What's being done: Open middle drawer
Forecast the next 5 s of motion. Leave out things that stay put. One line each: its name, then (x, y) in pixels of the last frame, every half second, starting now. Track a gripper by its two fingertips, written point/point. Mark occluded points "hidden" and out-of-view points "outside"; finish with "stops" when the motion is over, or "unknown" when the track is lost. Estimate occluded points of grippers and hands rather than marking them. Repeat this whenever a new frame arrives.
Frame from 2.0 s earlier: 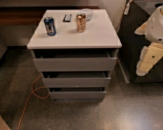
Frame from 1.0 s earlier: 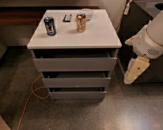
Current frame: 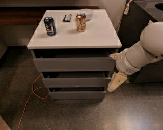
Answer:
robot gripper: (110, 56)/(110, 91) (106, 59)/(108, 92) (104, 59)/(107, 93) (99, 62)/(102, 93) (94, 65)/(97, 94) (91, 68)/(94, 96) (89, 71)/(91, 98) (88, 73)/(89, 98) (87, 74)/(88, 98) (86, 75)/(88, 97) (87, 74)/(89, 96)

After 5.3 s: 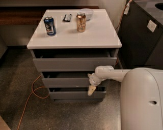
gray drawer: (76, 79) (76, 79) (76, 79) (76, 81) (76, 82) (76, 84) (76, 85) stops
robot gripper: (88, 74)/(89, 95) (88, 75)/(88, 92) (87, 76)/(87, 87) (88, 80)/(87, 86) (88, 81)/(88, 86) (87, 86)/(87, 90) (87, 87)/(87, 91) (86, 87)/(87, 91) stops

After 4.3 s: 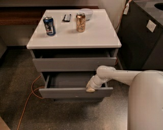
gray drawer: (76, 85) (76, 86) (76, 86) (76, 87) (76, 87) (76, 87) (76, 87) (76, 87) (76, 87) (76, 89) (76, 90)
robot gripper: (86, 87)/(87, 91) (86, 88)/(87, 92) (86, 86)/(87, 95) (86, 84)/(87, 100) (87, 81)/(88, 105) (85, 84)/(86, 94) (86, 85)/(86, 88) (86, 86)/(87, 88) (85, 89)/(86, 90) (84, 92)/(85, 93) (83, 95)/(84, 96)

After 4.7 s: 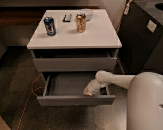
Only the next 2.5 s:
gray drawer: (76, 89) (76, 91) (76, 92) stops
robot gripper: (84, 93)/(84, 94) (83, 96)/(84, 97) (83, 99)/(84, 100) (83, 101)/(83, 103) (83, 99)/(84, 101) (84, 97)/(85, 99)

